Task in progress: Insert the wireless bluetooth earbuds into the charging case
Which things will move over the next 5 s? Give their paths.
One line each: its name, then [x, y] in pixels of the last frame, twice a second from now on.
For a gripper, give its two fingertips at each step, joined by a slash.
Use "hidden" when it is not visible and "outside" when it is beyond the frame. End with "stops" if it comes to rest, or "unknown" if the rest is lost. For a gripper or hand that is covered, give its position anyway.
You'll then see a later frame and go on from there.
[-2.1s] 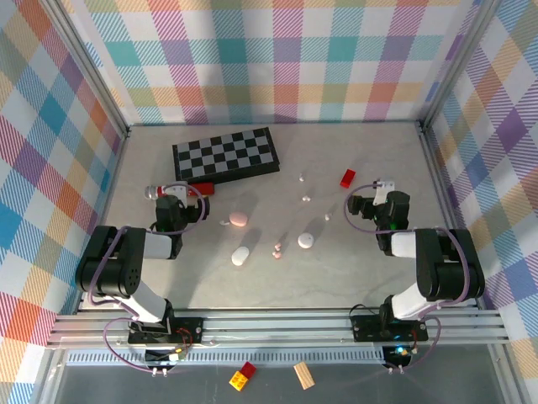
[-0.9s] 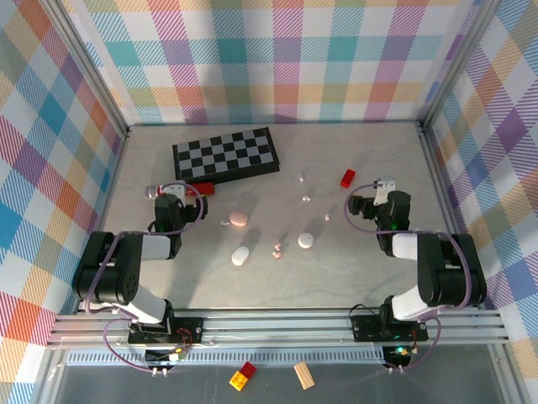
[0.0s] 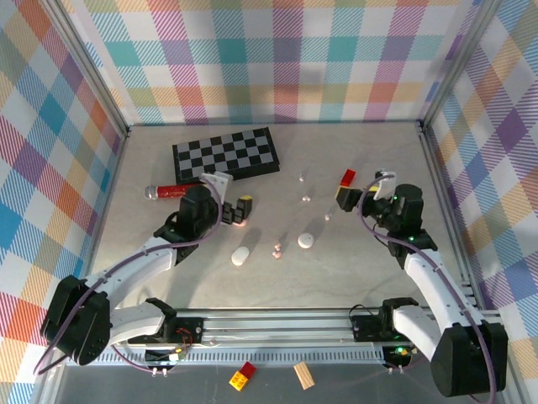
white oval charging case: [240, 256] [240, 256] [240, 256] hidden hidden hidden [272, 228] [285, 225] [286, 225] [287, 223] [293, 213]
robot's left gripper: [220, 188]/[248, 198] [261, 219]/[282, 238] [232, 238]/[258, 250] [223, 250]/[246, 258] [233, 255]/[246, 261] [241, 252]/[252, 257] [268, 227]/[276, 236] [284, 221]/[290, 233] [286, 223]/[291, 235] [286, 213]/[295, 232] [283, 210]/[295, 235]
robot's right gripper: [339, 188]/[363, 188] [315, 219]/[338, 221] [310, 222]/[334, 224] [308, 219]/[332, 221] [308, 215]/[332, 218] [310, 212]/[334, 218] [299, 212]/[317, 219] [293, 221]/[300, 226] [289, 223]/[293, 226] [291, 223]/[293, 225] [303, 207]/[304, 209]

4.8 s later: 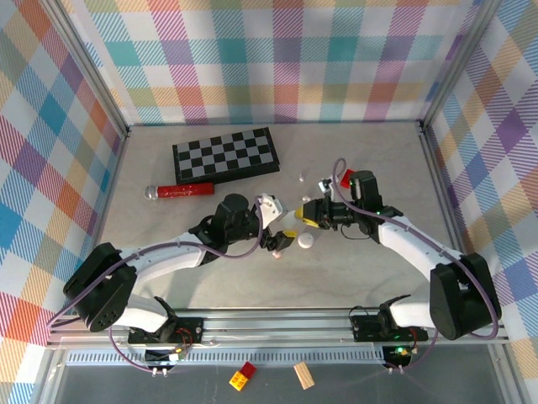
white oval charging case: [291, 219] [297, 205] [300, 195] [300, 192] [300, 191] [300, 191] [300, 191] [301, 192] [297, 203] [293, 210] [292, 210]
robot's left gripper: [284, 210]/[296, 233] [283, 197]/[294, 218] [289, 191]/[297, 211] [294, 187]/[300, 205] [298, 186]/[303, 202] [301, 188]/[305, 203] [302, 191]/[305, 203] [303, 192]/[305, 203] [298, 203]/[300, 213] [294, 211]/[296, 220] [294, 213]/[295, 222]
robot's right gripper: [297, 215]/[299, 217] [307, 199]/[307, 201] [308, 192]/[308, 195] [309, 188]/[308, 191] [309, 188]/[308, 191] [309, 188]/[308, 191] [309, 189]/[308, 192] [309, 187]/[309, 199] [310, 193]/[325, 189] [295, 219]/[310, 197] [292, 218]/[308, 194]

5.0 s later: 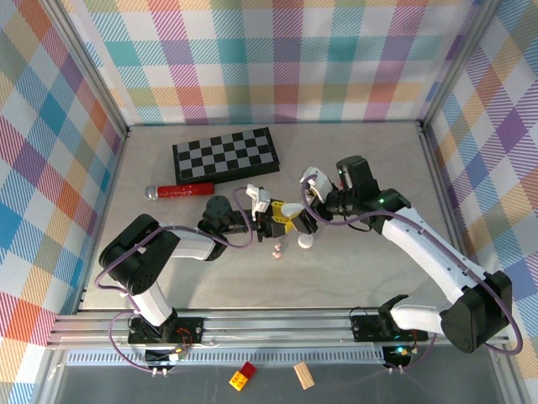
white oval charging case: [292, 210] [292, 210] [290, 208] [286, 204] [280, 198] stops
robot's left gripper: [294, 212]/[295, 222] [294, 213]/[295, 222] [294, 213]/[295, 223] [288, 209]/[290, 219] [280, 201]/[282, 210] stops
robot's right gripper: [292, 218]/[308, 194] [292, 211]/[309, 186] [294, 204]/[314, 182] [304, 199]/[325, 178] [328, 194]/[353, 195] [320, 208]/[341, 214] [311, 200]/[330, 207] [310, 204]/[329, 210] [309, 220]/[327, 226] [310, 208]/[326, 214] [310, 216]/[325, 222]

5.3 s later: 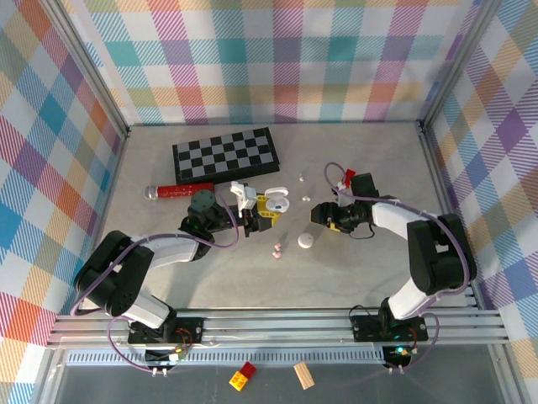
white earbud: hidden [322, 221] [321, 222] [319, 223] [319, 224] [319, 224] [319, 224] [321, 224] hidden [304, 199] [293, 197]
robot's right gripper: [311, 220]/[326, 225] [314, 208]/[326, 214] [313, 214]/[324, 219] [314, 217]/[322, 221] [314, 218]/[321, 222] [314, 220]/[321, 224] [317, 221]/[321, 224] [319, 221]/[323, 223] [321, 220]/[325, 220] [320, 210]/[324, 209] [293, 201]/[296, 199]

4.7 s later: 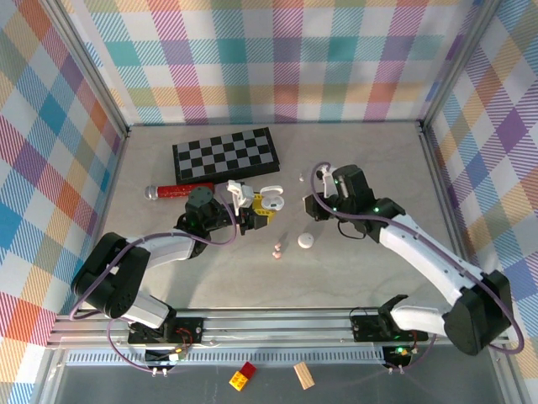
white earbud: [304, 199] [285, 196] [277, 196] stops
robot's right gripper: [307, 203]/[311, 202] [284, 197]/[287, 195] [281, 198]/[283, 195] [279, 199]/[282, 196] [277, 202]/[282, 198] [285, 204]/[299, 192] [317, 199]/[333, 200] [302, 190]/[317, 195] [297, 194]/[310, 199] [292, 199]/[305, 203] [292, 189]/[304, 192]

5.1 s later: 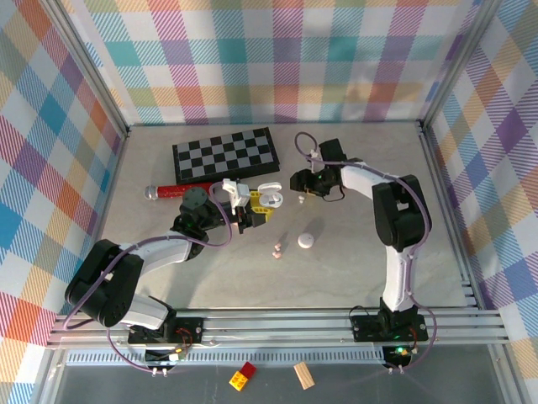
white oval charging case: [270, 195] [270, 196] [271, 196] [270, 195] [269, 193] [268, 191] [271, 188] [274, 185] stops
white earbud: [275, 199] [275, 199] [276, 199] [275, 198] [274, 196] [273, 193] [276, 190] [279, 186] [281, 184] hidden hidden
white earbud: [301, 199] [300, 199] [298, 199] [300, 199] [302, 199] [303, 199] hidden hidden hidden [272, 181] [272, 181]
robot's left gripper: [271, 199]/[273, 208] [271, 199]/[273, 208] [271, 200]/[273, 209] [271, 200]/[273, 209] [271, 200]/[273, 209] [268, 195]/[272, 203] [269, 194]/[273, 202] [276, 190]/[281, 197] [280, 187]/[285, 194] stops
robot's right gripper: [291, 188]/[303, 191] [291, 194]/[301, 196] [292, 197]/[301, 199] [294, 197]/[301, 198] [296, 197]/[300, 198] [300, 195]/[303, 196] [307, 188]/[311, 189] [297, 185]/[301, 185] [275, 183]/[278, 183] stops

